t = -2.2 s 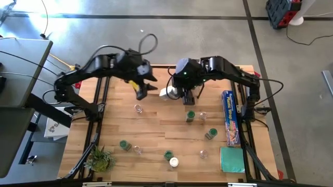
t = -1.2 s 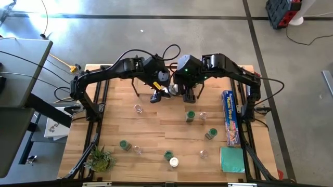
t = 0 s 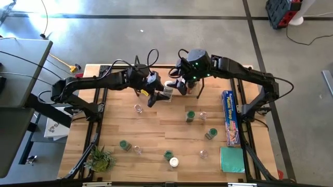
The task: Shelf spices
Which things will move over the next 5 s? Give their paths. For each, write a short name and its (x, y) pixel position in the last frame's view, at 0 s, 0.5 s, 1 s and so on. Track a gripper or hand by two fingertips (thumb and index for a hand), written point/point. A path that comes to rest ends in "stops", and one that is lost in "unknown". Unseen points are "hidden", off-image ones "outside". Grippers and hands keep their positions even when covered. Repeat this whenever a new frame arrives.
white-capped spice jar: (168, 91) (169, 89) (172, 87) (177, 85) (179, 84) (181, 82) stops
robot's left gripper: (169, 91)/(169, 97) (170, 89)/(170, 95) (167, 87)/(167, 96) (150, 85)/(154, 94) stops
robot's right gripper: (168, 87)/(170, 77) (167, 90)/(168, 81) (168, 86)/(170, 80) (172, 87)/(174, 81) (176, 85)/(177, 79) (178, 83)/(179, 78) (179, 83)/(182, 76) (180, 79)/(183, 71) (190, 85)/(191, 80) (194, 81)/(194, 81) (194, 79)/(194, 79)

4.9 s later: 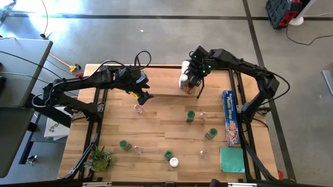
robot's left gripper: (150, 87)/(153, 96) (150, 87)/(153, 96) (150, 87)/(154, 96) (149, 87)/(154, 96) (150, 87)/(154, 95) (170, 89)/(171, 92) (178, 84)/(178, 85) (180, 80)/(180, 80) (180, 76)/(180, 76) (165, 71)/(165, 71) (140, 77)/(140, 77)
robot's right gripper: (194, 78)/(194, 78) (192, 77)/(192, 77) (191, 72)/(191, 72) (191, 87)/(191, 87) (192, 83)/(192, 83) (197, 82)/(197, 82) (214, 74)/(214, 74) (217, 76)/(217, 76) (217, 77)/(217, 77) (209, 96)/(209, 96) (189, 136)/(187, 131)

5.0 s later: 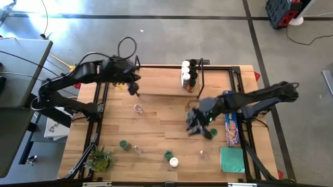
white-capped spice jar: (174, 162) (174, 162) (174, 162) (175, 162) (174, 162) (174, 162) (173, 159) (175, 155) (180, 125) (182, 94) (182, 87)
robot's left gripper: (140, 77)/(140, 77) (129, 82)/(129, 82) (127, 85)/(127, 85) (127, 85)/(127, 85) (127, 85)/(127, 85) (127, 85)/(127, 85) (127, 85)/(127, 85) (127, 85)/(127, 85) (130, 83)/(130, 83) (130, 81)/(130, 81) (131, 79)/(131, 79)
robot's right gripper: (189, 136)/(187, 131) (180, 162)/(174, 153) (178, 170)/(174, 160) (176, 167)/(176, 156) (175, 167)/(174, 155) (173, 168)/(174, 157) (171, 166)/(172, 154) (171, 161)/(173, 154) (178, 130)/(180, 124) (176, 94)/(178, 88) (177, 88)/(179, 83)

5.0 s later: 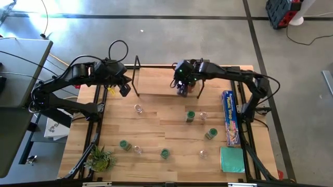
robot's left gripper: (131, 79)/(131, 79) (131, 78)/(131, 78) (131, 78)/(131, 78) (131, 78)/(131, 78) (131, 78)/(131, 78) (132, 77)/(132, 77) (134, 78)/(134, 78) (154, 81)/(154, 81) (148, 84)/(148, 84) (145, 84)/(145, 84) (145, 84)/(145, 84)
robot's right gripper: (177, 88)/(179, 83) (178, 87)/(180, 81) (178, 87)/(181, 81) (180, 88)/(183, 82) (181, 89)/(184, 82) (182, 83)/(186, 76) (187, 74)/(192, 68) (192, 74)/(198, 69) (185, 73)/(186, 73) (184, 76)/(184, 76) (183, 75)/(183, 75)

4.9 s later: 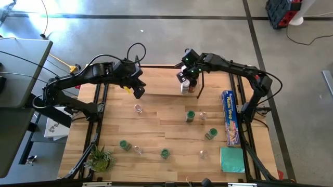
green-capped spice jar: (190, 116) (190, 116) (190, 116) (190, 116) (190, 116) (190, 116) (190, 116) (188, 113) (181, 94) (174, 76) (176, 75)
robot's left gripper: (145, 84)/(145, 84) (144, 85)/(144, 85) (123, 112)/(123, 114) (115, 130)/(109, 139) (118, 120)/(118, 129) (115, 121)/(117, 130) (111, 118)/(111, 128) (108, 116)/(107, 126) (107, 116)/(107, 127) (106, 117)/(107, 127) (107, 120)/(108, 129)
robot's right gripper: (183, 76)/(183, 76) (186, 71)/(186, 71) (186, 74)/(186, 74) (188, 80)/(188, 80) (191, 109)/(191, 105) (188, 118)/(197, 112) (183, 117)/(195, 114) (186, 117)/(193, 115) (171, 105)/(176, 102) (175, 77)/(177, 72) (177, 77)/(178, 72)

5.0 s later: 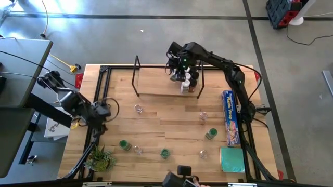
green-capped spice jar: (176, 75) (175, 73) (174, 74) (173, 76) (173, 76) (174, 77) (173, 77) (173, 77) (171, 76) (171, 59) (172, 47)
hand on the left: outside outside outside outside outside (153, 183)/(151, 174) (153, 179)/(155, 169) (152, 176)/(157, 166) (147, 181)/(151, 173) outside outside
robot's left gripper: (107, 120)/(108, 129) (112, 103)/(115, 111) (113, 99)/(116, 108) (119, 90)/(124, 98) (159, 73)/(161, 80) (169, 74)/(170, 82) (174, 70)/(172, 80) (173, 72)/(171, 81) (168, 77)/(167, 82) (168, 59)/(168, 64) (172, 47)/(173, 52)
robot's right gripper: (177, 77)/(178, 72) (179, 75)/(180, 67) (177, 73)/(177, 70) (173, 72)/(173, 70) (184, 64)/(186, 61) (195, 73)/(196, 70) (194, 71)/(196, 69) (193, 78)/(195, 76) (194, 79)/(196, 76) (184, 54)/(186, 51) (179, 51)/(180, 42)

